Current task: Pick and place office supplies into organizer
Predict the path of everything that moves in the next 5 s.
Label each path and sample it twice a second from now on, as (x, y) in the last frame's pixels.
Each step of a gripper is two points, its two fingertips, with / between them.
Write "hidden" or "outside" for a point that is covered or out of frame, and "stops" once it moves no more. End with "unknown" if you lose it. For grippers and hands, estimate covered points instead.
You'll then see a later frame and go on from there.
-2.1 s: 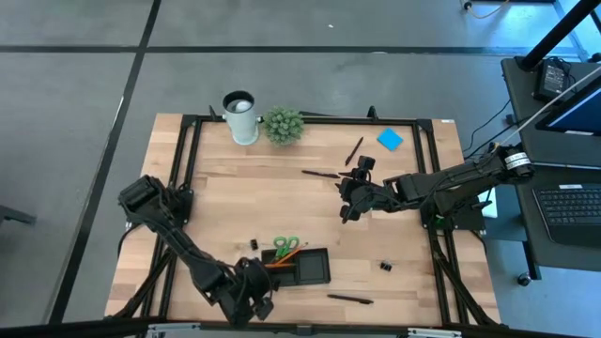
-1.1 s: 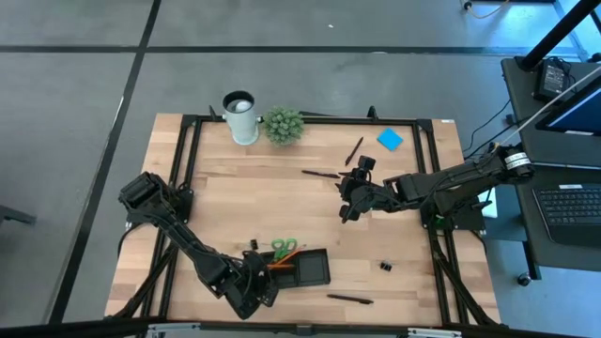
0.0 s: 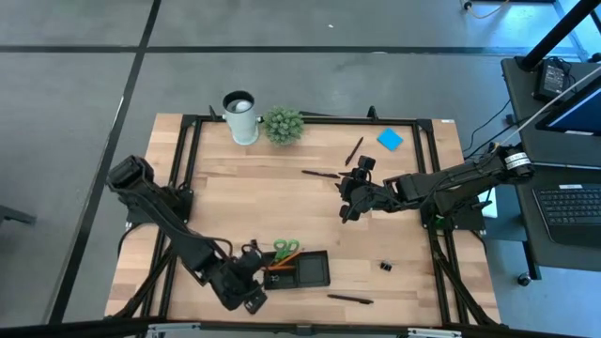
green scissors: (285, 251) (285, 251) (285, 251) (273, 251) (262, 251) (271, 251) (284, 252) (290, 253) stops
robot's left gripper: (261, 291)/(263, 293) (249, 294)/(250, 297) (238, 282)/(241, 289) (238, 277)/(242, 287) (238, 279)/(242, 288) (241, 275)/(245, 284) (243, 273)/(247, 282) (245, 272)/(249, 281) (238, 276)/(245, 281) stops

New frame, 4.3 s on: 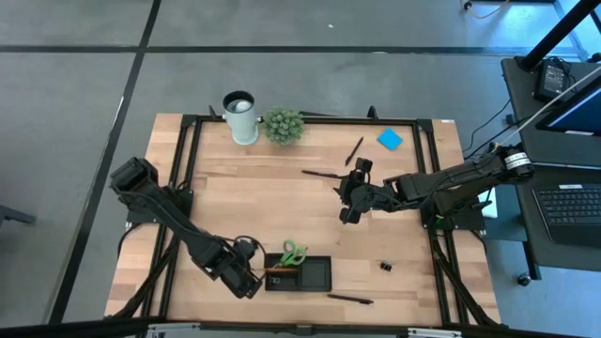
robot's left gripper: (239, 276)/(246, 282) (240, 274)/(245, 283) (237, 274)/(243, 284) (237, 274)/(243, 285) (233, 278)/(238, 289) (234, 279)/(241, 292) (239, 273)/(246, 285) (237, 274)/(243, 286) (238, 274)/(242, 280) (239, 275)/(241, 278) (232, 283)/(233, 286)

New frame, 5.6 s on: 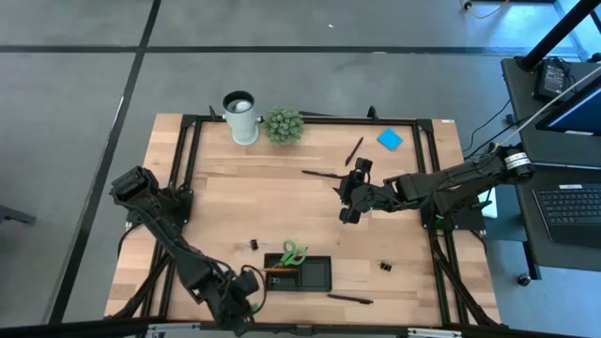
green binder clip: (254, 307) (271, 287) (275, 280) stops
robot's left gripper: (250, 309)/(251, 312) (268, 288)/(269, 291) (274, 279)/(276, 282) (274, 279)/(276, 282) (275, 278)/(276, 282) (274, 277)/(277, 283) (273, 283)/(276, 289) (254, 316)/(256, 322) (218, 322)/(221, 326) (220, 297)/(222, 299) (235, 253)/(239, 253)

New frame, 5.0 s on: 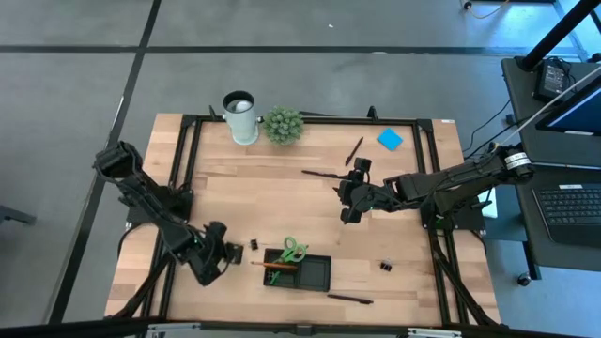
black binder clip: (254, 244) (254, 244) (254, 244) hidden hidden hidden (244, 286) (257, 282) (270, 283) (281, 277) (283, 278)
robot's left gripper: (235, 253)/(239, 253) (244, 243)/(251, 243) (246, 244)/(253, 243) (249, 246)/(254, 245) (249, 245)/(252, 245) (249, 251)/(249, 251) (239, 282)/(239, 282) (253, 284)/(253, 284) (268, 285)/(268, 285) (275, 279)/(275, 279) (275, 285)/(275, 286)

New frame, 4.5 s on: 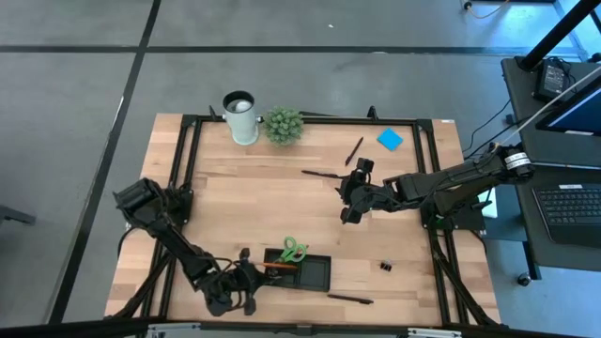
robot's left gripper: (275, 279)/(275, 279) (275, 285)/(275, 286) (275, 285)/(275, 289) (261, 312)/(262, 314) (224, 299)/(224, 300) (225, 261)/(227, 264) (230, 251)/(234, 256) (241, 240)/(244, 245) (245, 236)/(248, 240) (249, 229)/(252, 233) (255, 212)/(258, 215)
robot's right gripper: (336, 188)/(339, 178) (336, 188)/(339, 178) (336, 188)/(339, 178) (336, 188)/(339, 178) (336, 191)/(339, 182) (335, 171)/(337, 161) (339, 178)/(339, 169) (336, 181)/(337, 173) (340, 181)/(340, 176) (341, 179)/(341, 178) (339, 182)/(339, 182)

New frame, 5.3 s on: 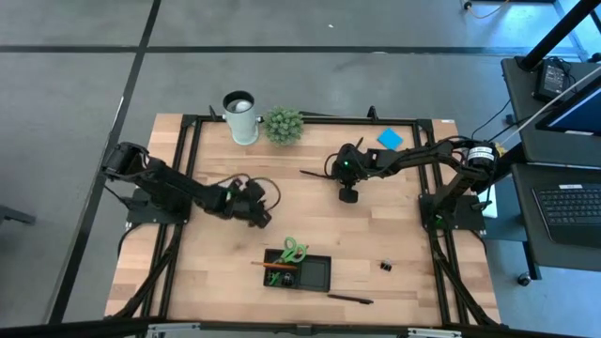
black pen: (318, 175) (317, 177) (313, 186) (313, 187) (313, 187) (313, 188) (315, 184) (319, 180) (322, 189) (321, 196) (321, 197)
robot's left gripper: (263, 197)/(266, 201) (284, 176)/(287, 184) (296, 178)/(298, 186) (300, 184)/(301, 191) (303, 185)/(304, 189) (303, 187)/(303, 189) (303, 188)/(303, 190) (313, 177)/(313, 178) (313, 193)/(313, 195) (312, 198)/(312, 200) (311, 198)/(311, 200)
robot's right gripper: (339, 182)/(339, 182) (337, 184)/(337, 183) (331, 190)/(331, 190) (331, 191)/(331, 191) (331, 190)/(331, 190) (330, 191)/(330, 189) (329, 185)/(331, 175) (330, 183)/(331, 169) (335, 194)/(336, 178) (328, 203)/(328, 190) (328, 200)/(328, 195)

